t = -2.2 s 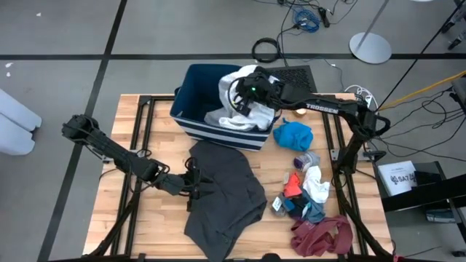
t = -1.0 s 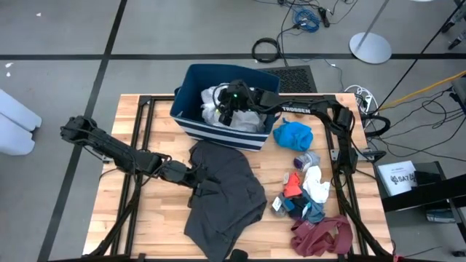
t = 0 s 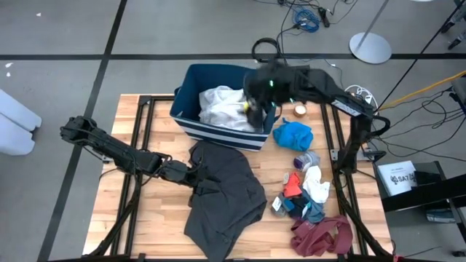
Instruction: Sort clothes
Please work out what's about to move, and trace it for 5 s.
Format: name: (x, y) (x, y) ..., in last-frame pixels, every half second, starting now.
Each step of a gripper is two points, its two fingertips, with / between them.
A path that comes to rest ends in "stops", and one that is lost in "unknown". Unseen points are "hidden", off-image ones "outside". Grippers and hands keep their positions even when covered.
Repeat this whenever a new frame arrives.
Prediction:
dark gray shorts: (224, 198) (224, 198) (224, 198) (224, 198) (224, 198) (224, 198) (222, 200) (225, 207) (227, 210) (228, 210) (228, 206)
robot's left gripper: (220, 182)/(219, 192) (217, 195)/(214, 204) (213, 210)/(207, 220) (210, 228)/(205, 238) (212, 231)/(208, 241) (212, 229)/(208, 239) (215, 236)/(210, 247) (221, 220)/(216, 233) (220, 219)/(217, 231) (220, 225)/(219, 236) (223, 218)/(222, 229)
robot's right gripper: (238, 112)/(242, 97) (255, 180)/(256, 162) (257, 223)/(257, 206) (258, 227)/(259, 211) (257, 227)/(257, 211) (254, 212)/(255, 208) (244, 213)/(244, 213) (232, 221)/(232, 221) (239, 201)/(239, 201) (247, 182)/(247, 182) (246, 182)/(246, 182)

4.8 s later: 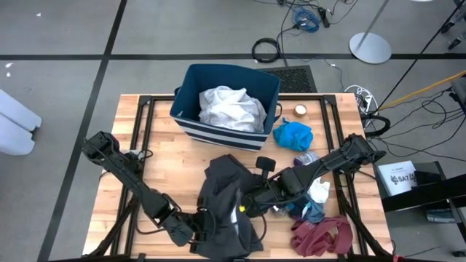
dark gray shorts: (228, 209) (229, 202) (228, 202) (224, 204) (219, 202) (214, 205) (210, 203) stops
robot's left gripper: (222, 222)/(220, 234) (227, 211)/(227, 216) (225, 216)/(225, 216) (208, 206)/(208, 206) (201, 196)/(201, 196) (200, 203)/(200, 203) (193, 193)/(193, 193) (194, 197)/(194, 197) stops
robot's right gripper: (247, 183)/(247, 183) (243, 184)/(243, 184) (248, 188)/(248, 187) (242, 212)/(241, 206) (242, 221)/(241, 209) (225, 212)/(224, 199) (236, 198)/(234, 187) (228, 202)/(226, 191) (226, 211)/(223, 200) (222, 252)/(217, 239) (210, 231)/(209, 228)

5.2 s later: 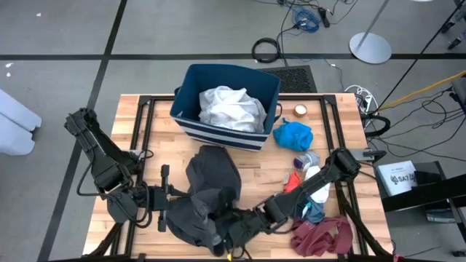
dark gray shorts: (208, 203) (208, 202) (210, 203) (216, 205) (217, 205) (217, 205) (217, 205) (217, 205) (217, 201) (216, 198) (239, 184)
robot's left gripper: (194, 197)/(194, 197) (194, 197)/(194, 197) (195, 199)/(195, 199) (205, 216)/(205, 216) (224, 222)/(224, 222) (228, 222)/(228, 222) (230, 222)/(230, 222) (230, 222)/(230, 222) (234, 218)/(233, 220) (231, 215)/(228, 224) (223, 213)/(222, 223)
robot's right gripper: (209, 216)/(208, 215) (223, 193)/(223, 193) (236, 177)/(236, 177) (253, 209)/(253, 209) (268, 201)/(268, 201) (257, 182)/(257, 182) (257, 191)/(262, 184) (258, 195)/(262, 188) (250, 192)/(250, 192) (248, 173)/(248, 173) (254, 136)/(254, 136)

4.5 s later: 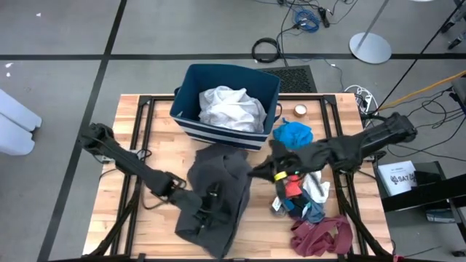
dark gray shorts: (216, 198) (239, 184) (244, 178) (245, 176) (244, 176) (244, 176) (243, 176) (237, 173) (232, 171) stops
robot's left gripper: (231, 215)/(228, 224) (223, 213)/(222, 223) (241, 212)/(243, 221) (259, 223)/(257, 229) (266, 213)/(261, 217) (260, 210)/(260, 217) (246, 205)/(247, 211) (217, 170)/(220, 174) (192, 173)/(197, 179) (197, 220)/(197, 229) (214, 222)/(215, 234)
robot's right gripper: (248, 173)/(248, 173) (254, 136)/(254, 136) (251, 117)/(251, 117) (250, 119)/(250, 119) (248, 120)/(248, 120) (249, 120)/(249, 120) (249, 120)/(249, 120) (248, 119)/(248, 119) (242, 121)/(242, 121) (243, 115)/(243, 115) (243, 115)/(243, 115)

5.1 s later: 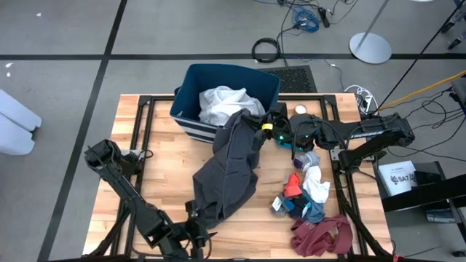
dark gray shorts: (229, 170) (229, 170) (229, 169) (229, 167) (226, 173) (217, 163) (217, 164) (217, 181) stops
robot's left gripper: (215, 218)/(217, 233) (218, 202)/(226, 215) (220, 190)/(229, 201) (212, 187)/(218, 194) (210, 195)/(210, 196) (187, 147)/(187, 147) (192, 174)/(192, 174) (211, 219)/(211, 220) (213, 223)/(213, 224) (218, 224)/(217, 229) (225, 219)/(223, 228)
robot's right gripper: (243, 115)/(243, 115) (243, 117)/(243, 117) (242, 118)/(242, 118) (242, 121)/(242, 121) (241, 139)/(241, 139) (251, 97)/(251, 97) (243, 144)/(243, 144) (240, 215)/(240, 215) (235, 227)/(235, 225) (231, 229)/(229, 220) (226, 224)/(223, 210)

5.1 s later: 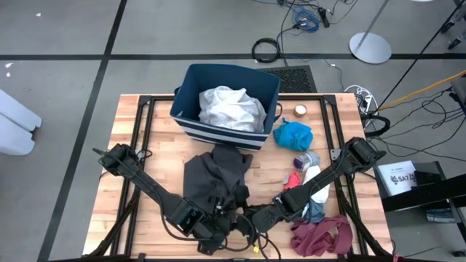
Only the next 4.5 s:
dark gray shorts: (217, 184) (217, 184) (217, 184) (223, 193) (228, 208) (217, 177) (221, 195) (223, 216) (221, 213) (221, 211)
robot's left gripper: (226, 220)/(224, 230) (231, 223)/(229, 233) (231, 221)/(227, 230) (210, 201)/(208, 211) (196, 178)/(197, 189) (186, 157)/(189, 167) (179, 156)/(181, 166) (184, 164)/(187, 174) stops
robot's right gripper: (226, 223)/(223, 209) (224, 224)/(221, 210) (224, 218)/(223, 217) (239, 230)/(239, 229) (244, 207)/(244, 206) (223, 139)/(224, 138) (243, 224)/(242, 223) (235, 205)/(235, 204) (229, 186)/(231, 184) (240, 184)/(245, 174)

